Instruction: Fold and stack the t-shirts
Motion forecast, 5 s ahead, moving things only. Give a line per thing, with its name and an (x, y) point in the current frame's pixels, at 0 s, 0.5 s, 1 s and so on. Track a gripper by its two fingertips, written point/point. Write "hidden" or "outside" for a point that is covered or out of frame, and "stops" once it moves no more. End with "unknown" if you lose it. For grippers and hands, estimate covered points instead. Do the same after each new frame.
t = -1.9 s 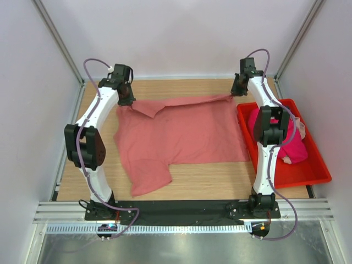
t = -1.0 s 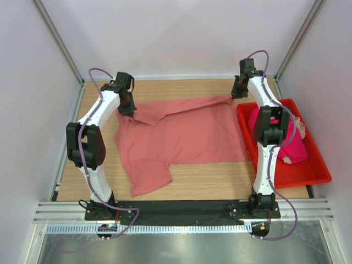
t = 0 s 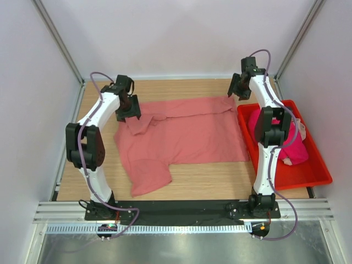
salmon pink t-shirt: (175, 139) (175, 139) (167, 140) (161, 141) stops
robot's left gripper: (127, 121)/(138, 118) (132, 118)/(137, 116) (119, 134)/(124, 131) (111, 131)/(118, 126) (116, 126)/(122, 122) (117, 128)/(123, 124) (117, 128)/(123, 124) (115, 134)/(121, 131) stops
robot's right gripper: (228, 96)/(238, 99) (205, 101)/(215, 103) (180, 140)/(192, 137) (208, 98)/(218, 103) (209, 100)/(215, 110) (212, 102)/(215, 111) (213, 104)/(213, 104) (214, 91)/(214, 91) (213, 101)/(213, 101) (216, 88)/(220, 91) (209, 95)/(213, 97)

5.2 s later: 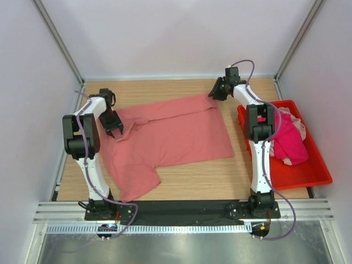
robot's left gripper: (116, 137)/(122, 134) (116, 137)/(122, 134) (116, 137)/(122, 134) (116, 137)/(122, 134) (114, 126)/(121, 121) (112, 133)/(118, 128) (103, 126)/(108, 121) (107, 117)/(110, 113) stops
robot's right gripper: (209, 95)/(213, 97) (209, 93)/(213, 95) (212, 94)/(212, 94) (212, 90)/(215, 91) (217, 88)/(221, 89) (215, 101)/(215, 101) (188, 97)/(194, 99) (145, 117)/(147, 119) (138, 131)/(141, 133) (135, 128)/(139, 130) (137, 129)/(137, 129)

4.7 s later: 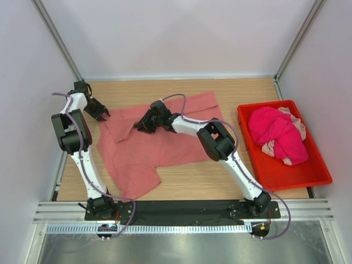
robot's left gripper: (107, 119)/(110, 116) (107, 120)/(110, 116) (106, 120)/(109, 117) (106, 120)/(110, 116) (104, 123)/(110, 117) (115, 146)/(121, 139) (118, 146)/(123, 139) (117, 141)/(123, 134) (121, 139)/(126, 131) (128, 129)/(131, 121) (118, 121)/(121, 117)
robot's right gripper: (135, 127)/(138, 130) (140, 129)/(140, 129) (146, 131)/(146, 131) (149, 131)/(149, 131) (151, 129)/(152, 130) (160, 135)/(166, 136) (171, 135)/(177, 137) (173, 134)/(179, 136) stops

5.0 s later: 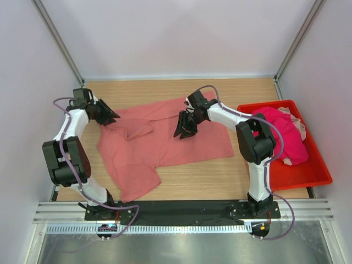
robot's left gripper: (117, 120)/(119, 117) (120, 134)/(121, 132) (122, 132)/(125, 130) (126, 131)/(128, 129) (126, 131)/(129, 129) (127, 131)/(128, 130) (127, 130)/(127, 130) (119, 135)/(119, 135) (120, 147)/(121, 146) (115, 136)/(121, 131) (118, 129)/(125, 125)
robot's right gripper: (174, 136)/(180, 138) (175, 137)/(180, 139) (175, 137)/(180, 139) (175, 137)/(180, 139) (175, 137)/(181, 139) (176, 138)/(181, 140) (176, 138)/(181, 140) (173, 133)/(178, 135) (152, 131)/(159, 134) (150, 130)/(157, 133) (150, 130)/(156, 133)

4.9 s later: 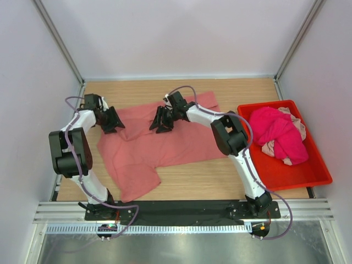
robot's left gripper: (118, 131)/(125, 127) (123, 127)/(128, 123) (118, 125)/(126, 120) (119, 129)/(126, 125) (122, 131)/(127, 127) (122, 136)/(125, 133) (122, 138)/(123, 137) (118, 139)/(118, 139) (120, 141)/(120, 141) (115, 145)/(119, 141) (110, 128)/(114, 124)
robot's right gripper: (150, 129)/(156, 132) (150, 130)/(156, 133) (150, 129)/(156, 132) (150, 129)/(156, 132) (150, 129)/(156, 132) (150, 129)/(155, 132) (151, 132)/(152, 133) (150, 132)/(150, 132) (156, 128)/(156, 128) (156, 132)/(158, 134) (161, 123)/(166, 125)

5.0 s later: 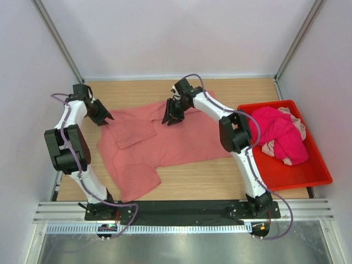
salmon pink t-shirt: (161, 140) (160, 140) (156, 136) (160, 127) (162, 124) stops
robot's left gripper: (109, 123)/(113, 119) (107, 119)/(110, 115) (107, 110)/(111, 106) (116, 97)/(119, 91) (106, 89)/(114, 79) (103, 125)/(112, 116) (107, 159)/(115, 150) (107, 159)/(111, 155) (112, 157)/(114, 155) (114, 157)/(114, 156) (113, 158)/(113, 158)
robot's right gripper: (163, 123)/(168, 124) (183, 115)/(189, 117) (193, 107)/(202, 108) (206, 99)/(215, 102) (205, 95)/(216, 98) (209, 91)/(221, 96) (198, 139)/(211, 140) (214, 142)/(226, 145) (219, 146)/(228, 150) (221, 148)/(229, 151) (226, 148)/(227, 148)

